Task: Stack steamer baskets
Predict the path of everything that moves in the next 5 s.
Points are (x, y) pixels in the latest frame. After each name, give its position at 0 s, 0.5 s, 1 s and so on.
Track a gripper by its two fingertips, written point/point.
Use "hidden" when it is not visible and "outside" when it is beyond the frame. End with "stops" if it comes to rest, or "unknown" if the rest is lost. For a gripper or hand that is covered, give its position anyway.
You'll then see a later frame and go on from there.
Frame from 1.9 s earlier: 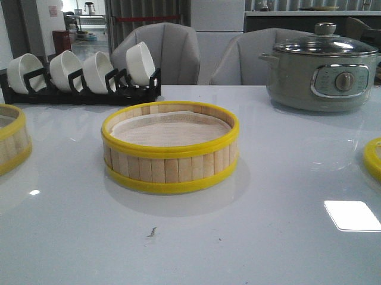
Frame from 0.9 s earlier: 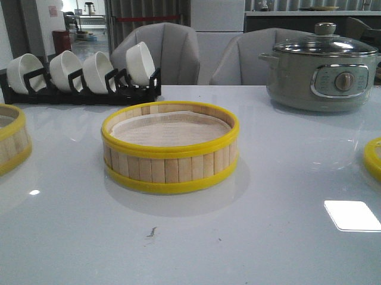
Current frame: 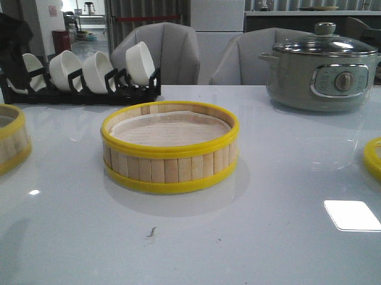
bamboo steamer basket with yellow rims: (12, 139) (13, 138) (14, 136) (26, 133) (85, 121) (144, 108) (178, 102) (173, 106) (168, 109) stops
left gripper: (0, 84)/(23, 89) (6, 99)/(25, 104) (11, 114)/(26, 120) (30, 124)/(43, 130) (109, 113)/(122, 120) (187, 103)/(201, 109) (234, 98)/(248, 104) (228, 104)/(242, 110) (223, 108)/(237, 115) (220, 106)/(238, 114) (211, 86)/(243, 96)

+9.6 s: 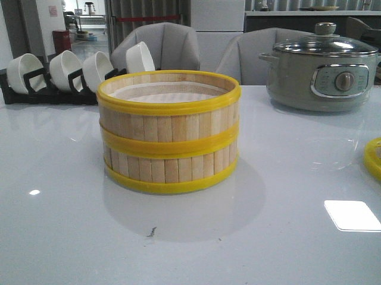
woven steamer lid with yellow rim: (373, 159) (373, 159) (365, 145) (326, 75) (251, 41) (169, 67) (168, 83) stops
right gripper: outside outside outside outside (248, 13)/(264, 13) (165, 40)/(180, 40) (161, 56)/(177, 56) (161, 43)/(181, 42) outside outside outside

